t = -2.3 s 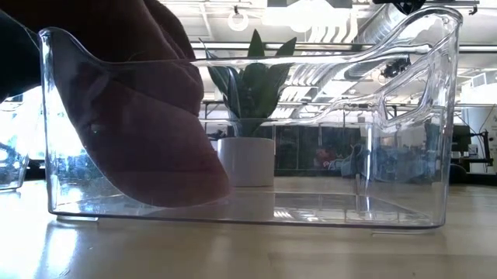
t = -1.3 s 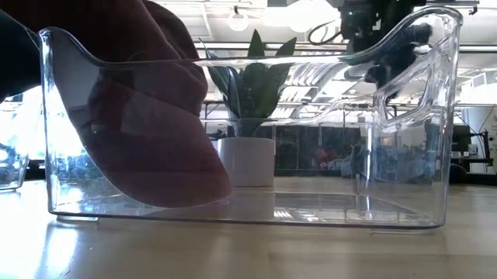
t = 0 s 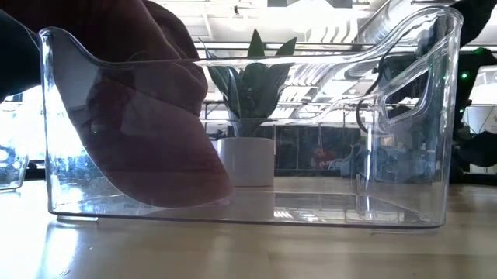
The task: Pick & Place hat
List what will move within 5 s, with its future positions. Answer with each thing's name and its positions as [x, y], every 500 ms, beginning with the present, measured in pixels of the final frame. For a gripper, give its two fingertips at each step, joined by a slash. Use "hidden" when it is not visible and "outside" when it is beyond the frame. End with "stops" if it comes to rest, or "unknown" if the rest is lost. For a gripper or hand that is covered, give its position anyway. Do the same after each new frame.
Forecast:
dark navy baseball cap: [405, 165] [408, 163] [402, 149] [425, 119] [491, 97] [481, 147] [464, 149] [447, 151] [445, 148] [444, 145] [432, 149]
robot's right gripper: [439, 178]/[409, 162] [414, 170]/[390, 153] [388, 145]/[387, 144] [392, 77]/[391, 77] [441, 36]/[440, 37] [426, 129]/[422, 131] [365, 139]/[354, 141] [391, 104]/[375, 109] outside/[473, 52] outside [430, 76]/[429, 77]

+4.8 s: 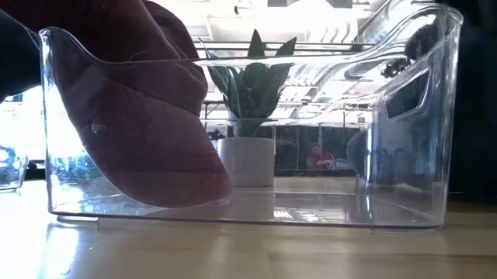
dark navy baseball cap: [443, 143] [415, 158] [398, 158] [392, 159] [395, 161] [400, 163] [405, 164] [406, 164] [407, 165] [413, 166] [415, 166]
robot's left gripper: outside outside outside outside outside outside outside [394, 81]/[395, 80] [377, 125]/[377, 125] [328, 156]/[328, 156] [395, 102]/[395, 102]
robot's right gripper: [495, 40]/[488, 47] [391, 156]/[389, 157] [374, 167]/[372, 166] [366, 145]/[363, 140] [413, 147]/[413, 147] [437, 176]/[437, 176] [427, 106]/[427, 107] [438, 111]/[438, 111] [444, 157]/[444, 158] [458, 184]/[458, 184] [445, 165]/[445, 165]

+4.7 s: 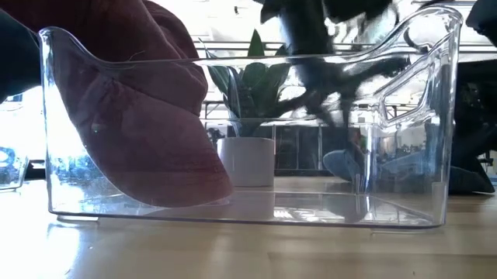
dark navy baseball cap: [415, 166] [415, 166] [408, 163] [402, 161] [396, 160] [392, 159] [406, 159] [405, 157] [410, 154] [415, 150] [423, 151]
robot's left gripper: [351, 133]/[351, 133] [379, 138]/[379, 138] [341, 169]/[341, 169] [387, 125]/[387, 125] [405, 163]/[405, 163] [392, 175]/[392, 175] [405, 176]/[405, 176] [400, 180]/[400, 180] [391, 157]/[391, 157] [410, 152]/[410, 152] [436, 171]/[436, 171]
robot's right gripper: [447, 166]/[447, 167] [447, 166]/[447, 166] [458, 179]/[458, 179] [454, 171]/[454, 171] [467, 179]/[467, 179] [469, 161]/[469, 161] [442, 140]/[443, 145] [443, 157]/[443, 157] [445, 143]/[445, 143] [452, 141]/[452, 142] [454, 119]/[454, 120]

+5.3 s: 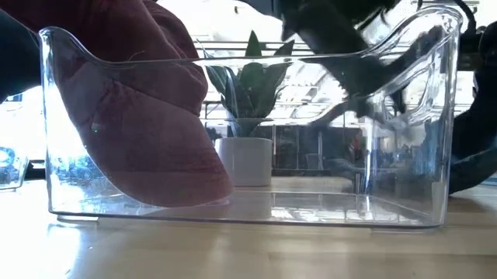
dark navy baseball cap: [429, 157] [431, 160] [432, 161] [433, 161] [433, 161] [433, 160] [432, 157] [431, 153] [410, 149] [400, 146] [406, 148]
robot's left gripper: [413, 126]/[413, 126] [375, 134]/[375, 134] [395, 77]/[400, 72] [342, 114]/[372, 96] [343, 147]/[374, 133] [357, 148]/[387, 132] [373, 140]/[374, 139] [399, 112]/[400, 112] [354, 93]/[354, 93] [362, 89]/[362, 89] [363, 88]/[363, 88]
robot's right gripper: [463, 136]/[463, 137] [469, 138]/[471, 142] [475, 104]/[474, 112] [482, 46]/[462, 76] [477, 47]/[459, 74] [481, 63]/[460, 86] [441, 151]/[441, 152] [443, 194]/[443, 194] [448, 172]/[448, 172] [427, 144]/[427, 144] [438, 184]/[438, 184]

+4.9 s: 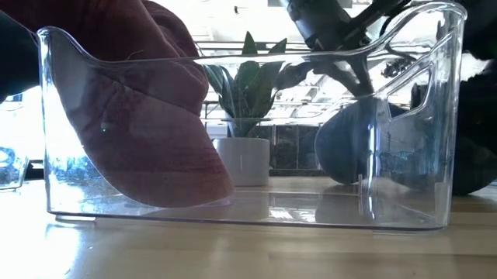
dark navy baseball cap: [408, 147] [399, 154] [400, 159] [410, 161] stops
maroon baseball cap: [128, 91] [128, 91] [128, 91] [128, 91] [128, 92] [126, 92] [125, 92] [142, 95] [178, 101] [225, 107] [229, 107]
robot's left gripper: [367, 86]/[367, 86] [322, 102]/[335, 95] [366, 65]/[372, 60] [376, 100]/[377, 99] [410, 44]/[412, 43] [411, 122]/[413, 121] [350, 150]/[351, 150] [455, 41]/[459, 38] [448, 97]/[474, 98] [438, 95]/[460, 99] [437, 72]/[478, 52]
robot's right gripper: [438, 188]/[438, 188] [426, 140]/[426, 140] [421, 164]/[421, 164] [454, 174]/[454, 174] [461, 108]/[461, 108] outside outside outside outside outside outside

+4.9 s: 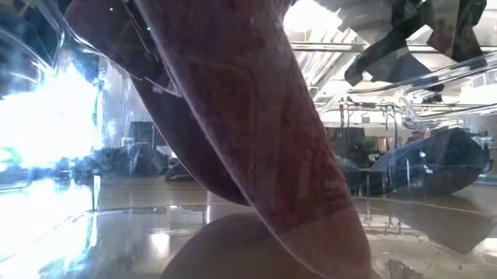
clear plastic bin: [247, 130] [247, 130] [247, 130] [244, 130] [235, 130] [227, 130] [231, 130] [239, 130] [241, 125] [233, 130] [220, 129]
maroon baseball cap: [229, 107] [229, 107] [229, 107] [226, 107] [218, 107] [210, 107] [227, 108] [251, 108] [210, 105] [161, 98] [139, 100]
robot's left gripper: [442, 69]/[484, 47] [409, 105]/[443, 95] [386, 119]/[413, 113] [435, 92]/[464, 82] [433, 138]/[460, 139] outside [250, 58]/[284, 32] [256, 125]/[276, 119] [266, 130]/[266, 130] [264, 135]/[264, 135] [278, 94]/[279, 86]

